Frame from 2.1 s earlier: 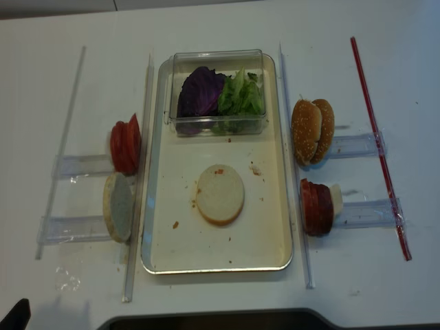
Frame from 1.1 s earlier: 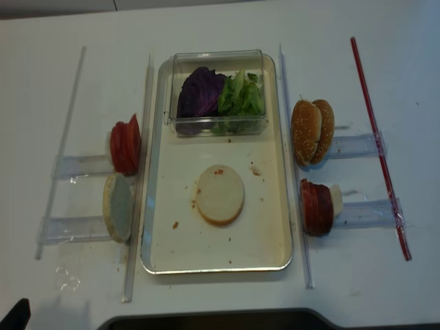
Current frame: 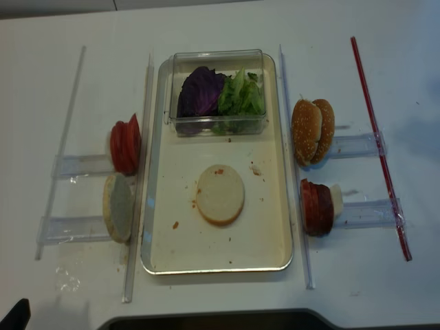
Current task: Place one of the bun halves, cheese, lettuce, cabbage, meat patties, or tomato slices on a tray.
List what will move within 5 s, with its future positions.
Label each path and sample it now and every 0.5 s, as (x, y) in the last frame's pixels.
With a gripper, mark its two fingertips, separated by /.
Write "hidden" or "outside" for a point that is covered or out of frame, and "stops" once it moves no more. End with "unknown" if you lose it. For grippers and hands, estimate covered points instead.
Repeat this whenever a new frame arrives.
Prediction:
green lettuce leaf: (240, 95) (240, 95) (240, 95) (240, 95) (240, 95) (241, 95) (243, 94) (243, 91) (239, 81) (231, 80) (216, 102)
right gripper: outside outside outside (228, 69)/(261, 65) (229, 82)/(260, 80) (229, 96)/(258, 97) (231, 101)/(254, 101) (239, 99)/(249, 99) (237, 83)/(243, 83) (228, 75)/(233, 75) (213, 95)/(219, 95)

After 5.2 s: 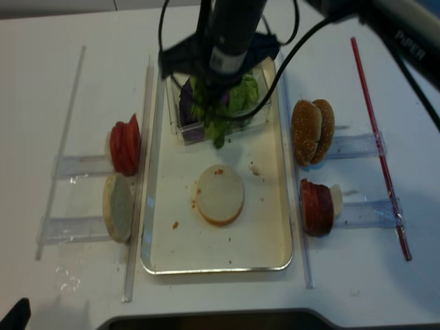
green lettuce leaf: (210, 110) (212, 136) (214, 163) (215, 189) (212, 189) stops
right gripper: (208, 103)/(214, 103) (206, 134)/(221, 131) (204, 165)/(227, 158) (202, 195)/(234, 186) (197, 186)/(236, 171) (211, 149)/(253, 135) (311, 102)/(360, 98) (392, 128)/(439, 125) outside outside outside

